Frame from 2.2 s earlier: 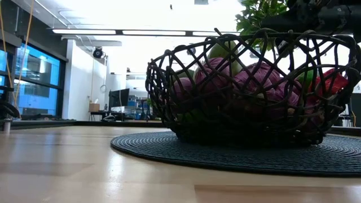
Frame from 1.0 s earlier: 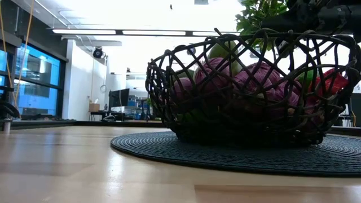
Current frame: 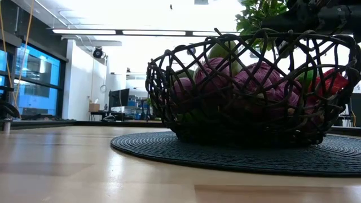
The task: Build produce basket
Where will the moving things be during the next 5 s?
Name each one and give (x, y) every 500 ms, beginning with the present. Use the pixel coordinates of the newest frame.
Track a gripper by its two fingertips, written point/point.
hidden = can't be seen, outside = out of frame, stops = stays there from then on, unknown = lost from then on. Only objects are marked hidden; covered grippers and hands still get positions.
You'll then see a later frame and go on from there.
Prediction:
red pomegranate: hidden (67, 10) hidden hidden hidden hidden (172, 5) (171, 31) (173, 57) (174, 62) (174, 62)
robot's left gripper: outside (14, 42)/(42, 2) outside outside outside outside outside (162, 47)/(185, 21) (159, 68)/(185, 46) (165, 72)/(190, 49) (166, 73)/(190, 49)
robot's right gripper: (256, 35)/(256, 35) (257, 36)/(257, 36) (255, 20)/(255, 20) outside outside outside outside (249, 5)/(249, 5) (249, 9)/(249, 9) stops

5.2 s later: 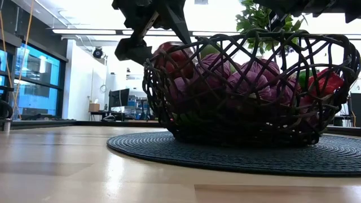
robot's left gripper: (165, 73)/(191, 47) (161, 67)/(183, 38) (147, 12)/outside outside (123, 10)/outside (123, 8)/outside (122, 15)/outside (48, 69)/(67, 49) outside outside outside

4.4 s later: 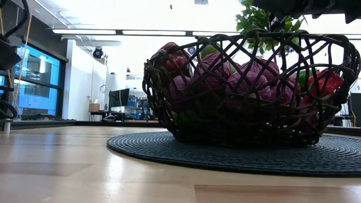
robot's left gripper: outside outside outside outside outside outside outside outside (65, 42)/(71, 29) outside outside
robot's right gripper: (248, 12)/(248, 12) (248, 12)/(248, 12) (248, 12)/(248, 12) (248, 13)/(248, 13) (248, 13)/(248, 13) (248, 13)/(248, 13) (248, 13)/(248, 13) (248, 13)/(248, 13) (248, 15)/(248, 15) outside outside

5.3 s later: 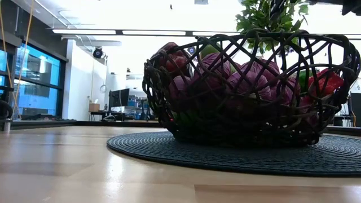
purple sweet potato: hidden hidden (225, 1) (270, 11) (266, 42) (263, 65) (269, 73) stops
robot's left gripper: outside outside outside outside (260, 37)/(266, 27) (255, 56)/(261, 48) (257, 60)/(267, 45) (234, 41)/(242, 27) outside outside outside
robot's right gripper: outside outside outside outside outside outside outside outside outside (246, 1)/(246, 1) (292, 59)/(292, 59)

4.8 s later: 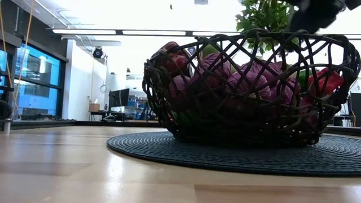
robot's left gripper: outside outside outside outside outside outside outside (101, 10)/(101, 10) (93, 33)/(93, 33) (95, 49)/(95, 49) (95, 49)/(95, 49)
robot's right gripper: (279, 42)/(279, 42) (285, 75)/(285, 75) (263, 84)/(263, 84) (251, 37)/(251, 37) outside outside outside outside outside outside (275, 8)/(275, 8)

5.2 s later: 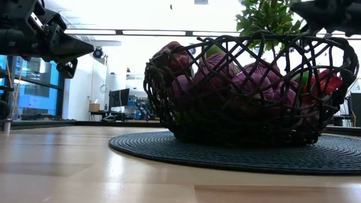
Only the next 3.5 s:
robot's right gripper: (283, 15)/(283, 15) (278, 47)/(278, 47) (276, 64)/(276, 64) (277, 57)/(277, 57) (276, 60)/(276, 60) stops

